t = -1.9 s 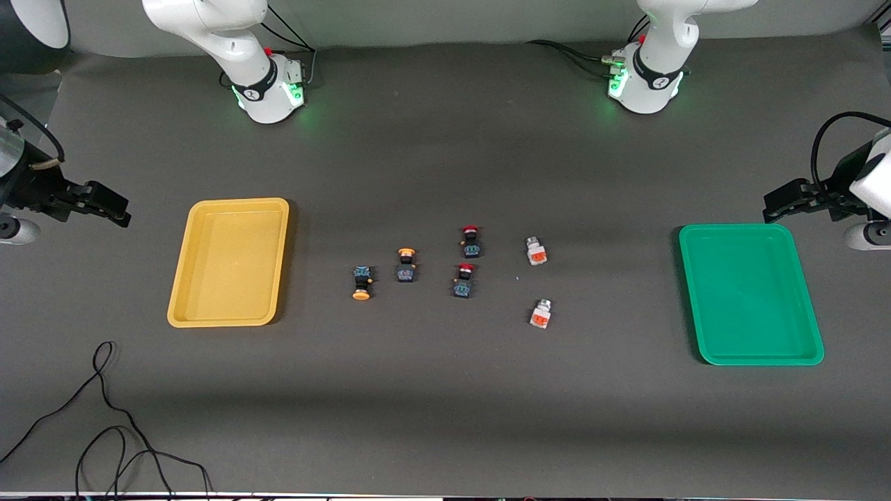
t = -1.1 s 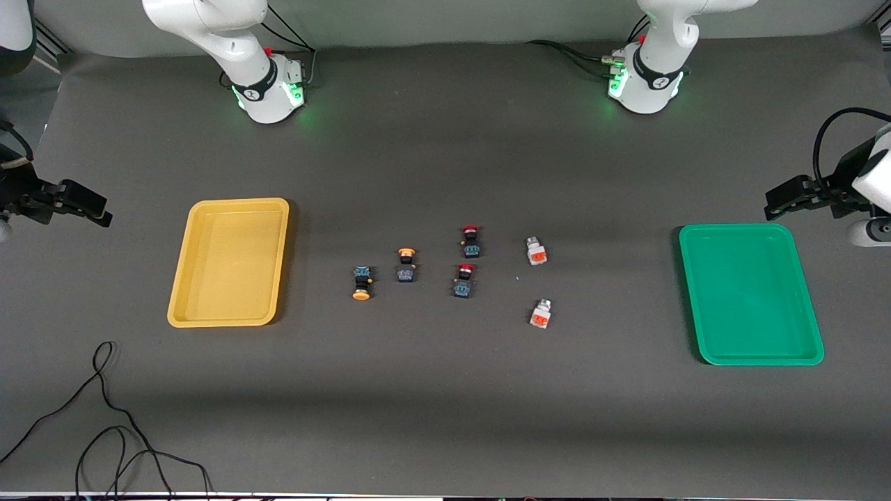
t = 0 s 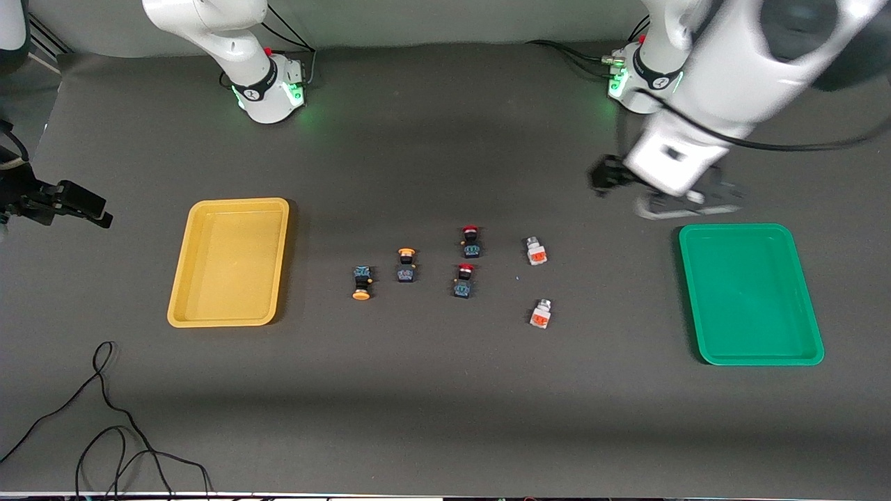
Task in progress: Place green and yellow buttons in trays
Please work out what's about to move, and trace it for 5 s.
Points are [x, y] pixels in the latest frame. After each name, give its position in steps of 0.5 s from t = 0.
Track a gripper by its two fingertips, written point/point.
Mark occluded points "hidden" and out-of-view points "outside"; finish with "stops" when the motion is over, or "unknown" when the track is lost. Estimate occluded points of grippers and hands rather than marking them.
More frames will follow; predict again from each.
black button with yellow cap: [362, 283] [362, 283] [362, 283] [362, 283] [362, 283] [362, 283] [362, 283] [322, 279] [281, 275] [246, 270] [246, 265]
white and orange button: [536, 250] [536, 250] [536, 250] [536, 250] [536, 250] hidden hidden hidden hidden [724, 298] [719, 299]
robot's left gripper: [600, 192]/[654, 186] [519, 170]/[568, 163] [523, 207]/[566, 203] [512, 238]/[548, 236] [528, 255]/[562, 253] [522, 254]/[552, 252] [529, 258]/[545, 257] [606, 241]/[625, 239] [746, 267]/[765, 270] [713, 299]/[729, 302] [710, 300]/[744, 305]
robot's right gripper: [56, 221]/[109, 224] [85, 223]/[135, 224] [191, 231]/[238, 238] [263, 252]/[303, 259] [312, 269]/[349, 277] [335, 281]/[370, 288] [342, 282]/[373, 289] [353, 286]/[365, 288] [315, 284]/[329, 286] [235, 275]/[249, 274] [238, 270]/[251, 269]

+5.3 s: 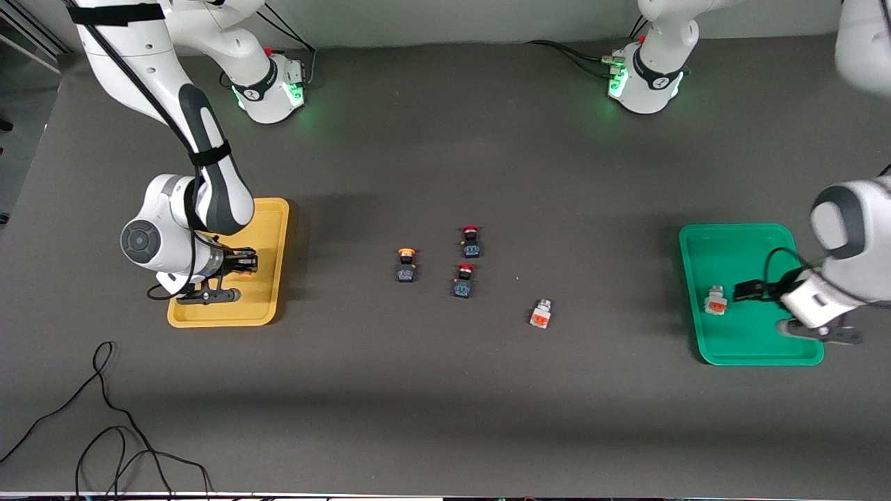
black button with yellow cap: [406, 264] [406, 264] [406, 264] [406, 264] [406, 264] [406, 264] [407, 264] [378, 263] [317, 261] [233, 263] [188, 266]
white and orange button: [540, 315] [540, 315] [540, 315] [540, 315] hidden hidden hidden hidden hidden [768, 285] [801, 293]
robot's left gripper: [738, 298]/[779, 303] [736, 289]/[785, 297] [585, 272]/[631, 277] [524, 264]/[565, 274] [527, 291]/[564, 300] [527, 304]/[564, 313] [532, 312]/[550, 317] [549, 315]/[566, 318] [655, 270]/[677, 272] [802, 265]/[823, 267] [785, 288]/[803, 289]
robot's right gripper: [240, 269]/[253, 268] [233, 269]/[260, 268] [249, 269]/[282, 269] [313, 263]/[349, 269] [364, 259]/[400, 267] [379, 266]/[414, 274] [390, 269]/[416, 275] [394, 277]/[409, 281] [311, 268]/[328, 270] [213, 268]/[230, 266] [178, 272]/[194, 269]

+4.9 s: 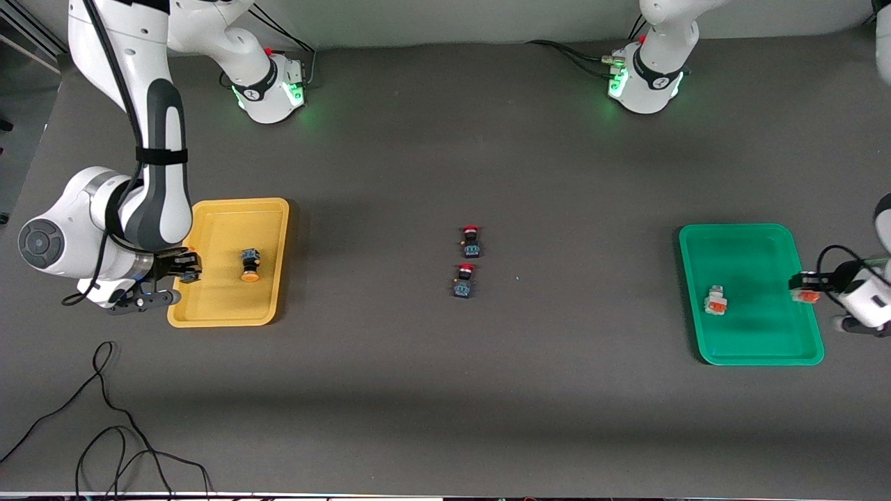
black button with yellow cap: [187, 266] [199, 269] [216, 274] stops
white and orange button: [805, 292] [780, 296] [768, 295] stops
robot's left gripper: [791, 285]/[809, 287] [769, 293]/[786, 294] [761, 292]/[796, 294] [803, 282]/[850, 284] [828, 230]/outside [802, 207]/[870, 214] [777, 206]/[844, 216] [779, 210]/[846, 219] [778, 210]/[845, 219] [777, 212]/[843, 218] [769, 212]/[832, 216]
robot's right gripper: [180, 272]/[197, 269] [194, 276]/[209, 273] [207, 279]/[222, 276] [186, 280]/[220, 272] [142, 263]/[179, 255] [74, 221]/[121, 216] [68, 208]/[118, 214] [78, 207]/[124, 219] [89, 213]/[131, 227] [75, 206]/[124, 215] [85, 210]/[137, 215]

